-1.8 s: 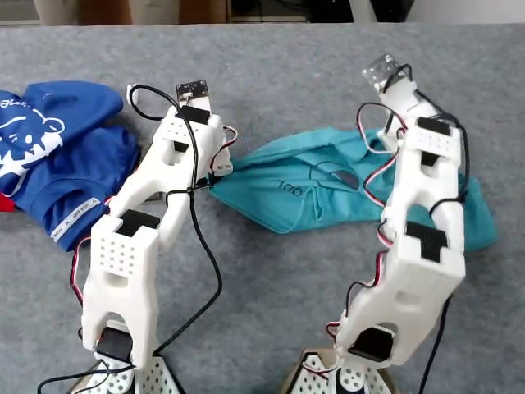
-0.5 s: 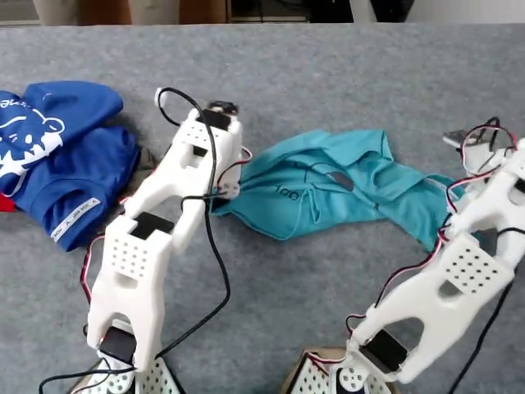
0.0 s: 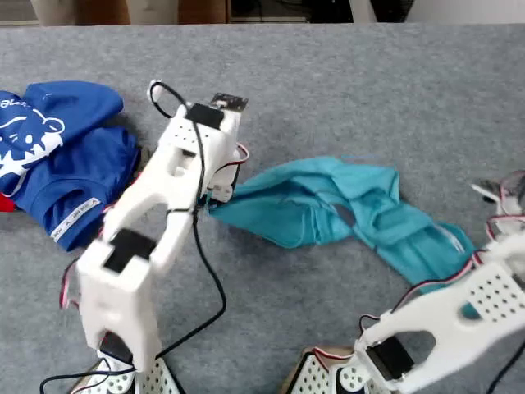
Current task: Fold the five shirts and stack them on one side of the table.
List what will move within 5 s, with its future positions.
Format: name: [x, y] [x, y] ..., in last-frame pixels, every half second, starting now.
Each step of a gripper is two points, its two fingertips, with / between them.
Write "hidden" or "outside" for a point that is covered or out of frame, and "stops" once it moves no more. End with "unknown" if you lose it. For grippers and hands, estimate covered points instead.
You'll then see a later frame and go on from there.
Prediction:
teal printed T-shirt: [353, 221] [347, 271] [337, 280] [330, 286] stops
left gripper: [203, 206]/[211, 206] [181, 222]/[191, 222] [175, 237]/[183, 236] [169, 248]/[176, 248] [164, 248]/[172, 248] stops
right gripper: [491, 274]/[505, 259] [502, 300]/[517, 287] [453, 257]/[471, 239] [397, 222]/[416, 203] [325, 224]/[340, 211] [322, 207]/[335, 195] [340, 207]/[356, 191] [366, 236]/[383, 219] [386, 271]/[403, 255] [386, 269]/[404, 254] [382, 257]/[401, 243]

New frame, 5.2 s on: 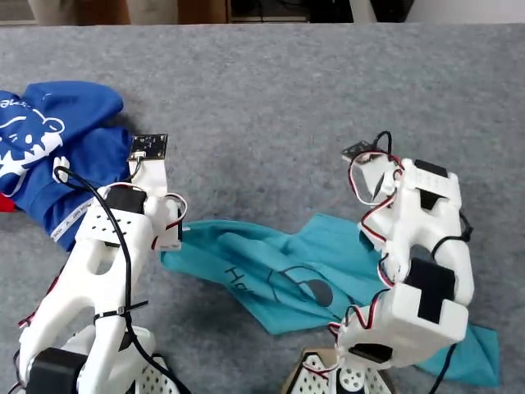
teal printed T-shirt: [331, 288] [331, 288] [331, 288] [327, 265] [318, 210] [326, 161] [320, 191] [312, 186] [304, 167] [295, 148] [278, 141]
left gripper: [162, 249]/[169, 249] [162, 249]/[169, 249] [162, 249]/[169, 249] [159, 222]/[167, 222] [151, 154]/[160, 155] [107, 108]/[122, 108] [36, 186]/[55, 183] [42, 176]/[60, 173] [68, 137]/[84, 134] [94, 98]/[109, 95] [122, 69]/[132, 69]
right gripper: [380, 253]/[399, 238] [382, 246]/[402, 234] [381, 241]/[394, 233] [398, 209]/[406, 204] [441, 137]/[451, 133] [504, 90]/[511, 88] [518, 140]/[523, 136] [506, 126]/[513, 121] [490, 90]/[499, 85] [475, 54]/[485, 49] [401, 34]/[410, 30]

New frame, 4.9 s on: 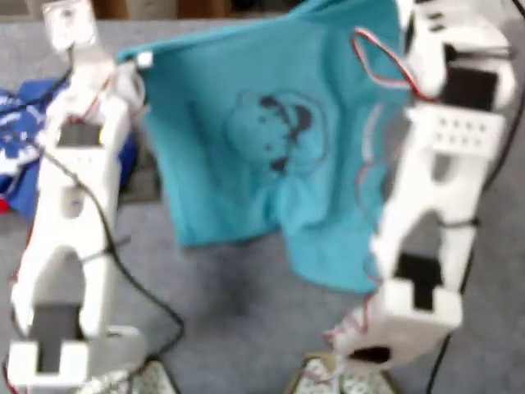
teal printed T-shirt: [279, 140] [276, 144] [283, 172] [314, 187] [345, 201] [338, 174] [332, 148] [311, 135] [303, 139] [305, 156] [309, 172]
left gripper: [120, 68]/[130, 68] [131, 74]/[140, 74] [153, 115]/[162, 115] [133, 141]/[146, 141] [113, 167]/[130, 167] [142, 118]/[157, 118] [171, 69]/[183, 68] [174, 41]/[184, 41] [178, 52]/[186, 52] [187, 95]/[195, 95] [194, 133]/[202, 133]
right gripper: [404, 33]/[413, 29] [388, 38]/[398, 33] [390, 73]/[399, 68] [453, 113]/[461, 109] [517, 154]/[523, 149] [502, 101]/[511, 96] [487, 48]/[497, 43] [430, 40]/[439, 36] [404, 54]/[412, 50] [400, 85]/[409, 81] [407, 112]/[415, 109]

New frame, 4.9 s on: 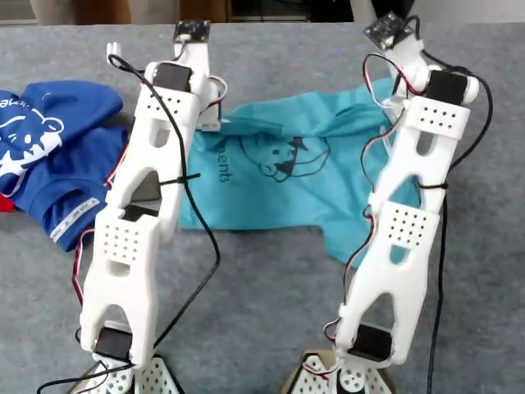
teal printed T-shirt: [308, 171] [313, 176] [312, 179] [312, 182] [312, 187] [313, 192] [312, 194] [312, 194] [312, 194] [312, 194] [310, 189]
left gripper: [196, 129]/[203, 129] [187, 149]/[194, 149] [182, 150]/[189, 150] [178, 159]/[185, 159] [178, 194]/[186, 194] [180, 210]/[187, 210] [177, 222]/[189, 222] [175, 207]/[190, 208] [173, 187]/[194, 189] [186, 167]/[208, 164] [182, 155]/[193, 154]
right gripper: [399, 109]/[408, 105] [435, 126]/[442, 122] [427, 131]/[434, 127] [419, 143]/[426, 139] [414, 185]/[422, 181] [423, 230]/[431, 226] [407, 255]/[416, 250] [416, 250]/[430, 243] [418, 230]/[436, 221] [392, 165]/[411, 158] [399, 148]/[409, 145]

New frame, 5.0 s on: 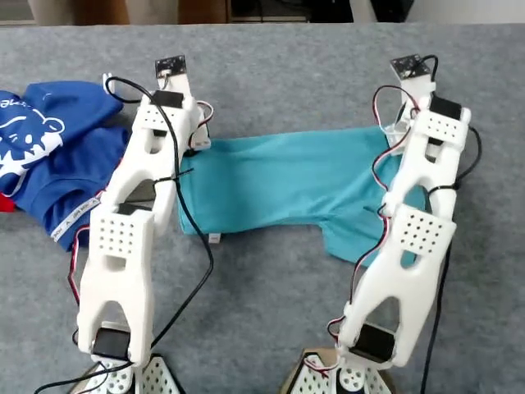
left gripper: [182, 155]/[193, 154] [178, 139]/[191, 138] [174, 128]/[194, 125] [169, 160]/[188, 158] [169, 182]/[182, 180] [166, 188]/[176, 186] [163, 188]/[172, 185] [159, 188]/[169, 186] [152, 191]/[164, 190] [148, 196]/[161, 195] [150, 196]/[163, 191]
right gripper: [399, 148]/[409, 145] [405, 141]/[417, 138] [418, 139]/[435, 133] [385, 190]/[401, 183] [369, 219]/[382, 212] [357, 241]/[368, 235] [362, 256]/[374, 243] [372, 266]/[384, 247] [377, 274]/[386, 256] [378, 271]/[385, 260] [376, 246]/[381, 239]

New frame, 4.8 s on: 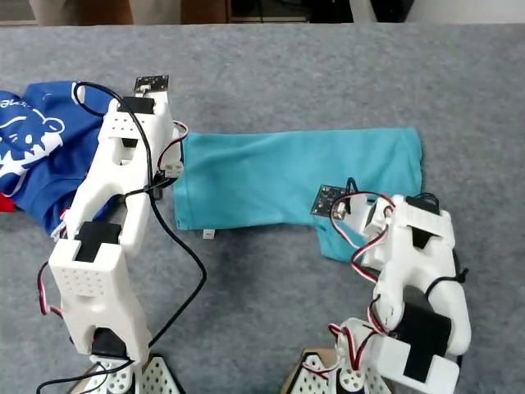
teal printed T-shirt: [307, 188] [302, 181] [297, 174] [297, 173] [297, 173] [297, 173] [291, 172] [280, 170] [298, 170] [322, 171] [330, 171]
left gripper: [148, 196]/[161, 195] [153, 196]/[167, 185] [157, 196]/[173, 174] [157, 196]/[177, 170] [159, 195]/[183, 173] [166, 188]/[196, 181] [166, 173]/[187, 170] [162, 155]/[171, 154] [233, 150]/[241, 150] [303, 164]/[311, 164] [333, 170]/[341, 170]
right gripper: [377, 266]/[383, 259] [374, 216]/[379, 209] [370, 167]/[375, 159] [372, 157]/[383, 142] [391, 171]/[408, 153] [416, 181]/[435, 166] [437, 179]/[454, 164] [465, 181]/[482, 167] [484, 239]/[501, 225] [475, 279]/[491, 267] [469, 286]/[485, 275]

